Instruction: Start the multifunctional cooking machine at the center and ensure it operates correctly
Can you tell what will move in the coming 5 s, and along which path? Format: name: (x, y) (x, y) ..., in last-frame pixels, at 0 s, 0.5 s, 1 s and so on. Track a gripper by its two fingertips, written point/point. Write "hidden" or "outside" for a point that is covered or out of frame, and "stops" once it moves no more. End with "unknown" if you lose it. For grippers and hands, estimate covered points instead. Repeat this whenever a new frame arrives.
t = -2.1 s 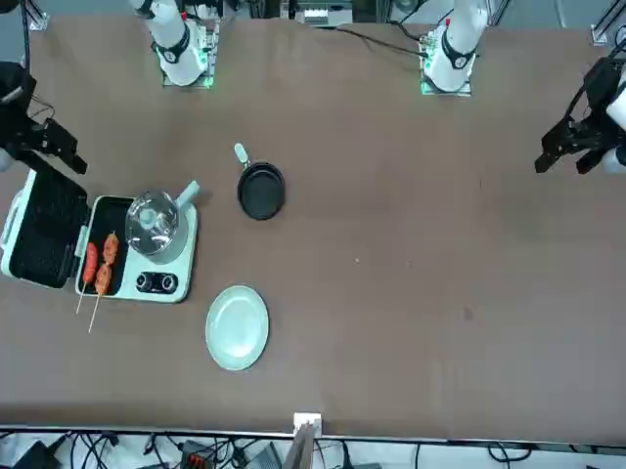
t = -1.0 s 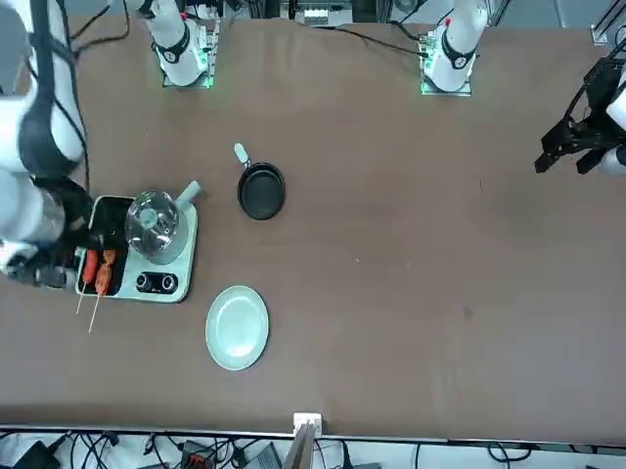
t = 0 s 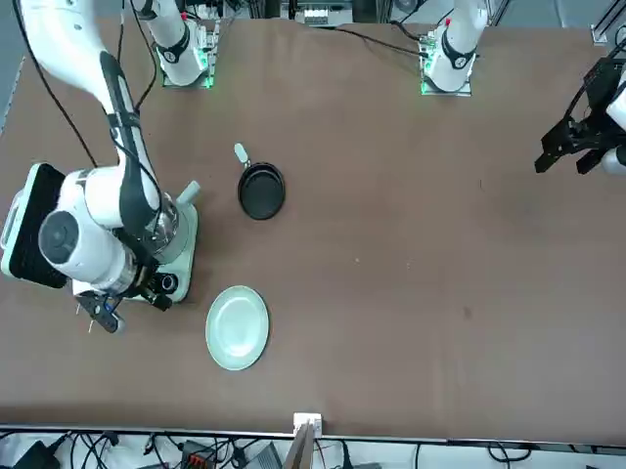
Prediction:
left gripper: (174, 286)/(164, 307) (176, 280)/(168, 304) (176, 278)/(169, 297) (175, 278)/(170, 294) (175, 278)/(170, 293) (174, 278)/(169, 293) (174, 278)/(169, 295) (174, 278)/(170, 295) (174, 278)/(171, 294) (174, 278)/(172, 292) (173, 276)/(173, 288)

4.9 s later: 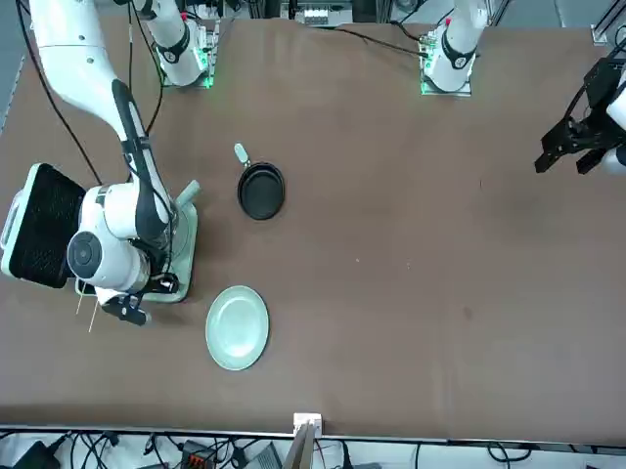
left gripper: (173, 277)/(173, 289) (171, 273)/(173, 286) (168, 272)/(172, 285) (168, 272)/(173, 285) (167, 272)/(174, 284) (165, 273)/(174, 281) (163, 274)/(174, 279) (161, 276)/(174, 280) (150, 277)/(160, 289) (125, 254)/(132, 269) (105, 212)/(106, 223)

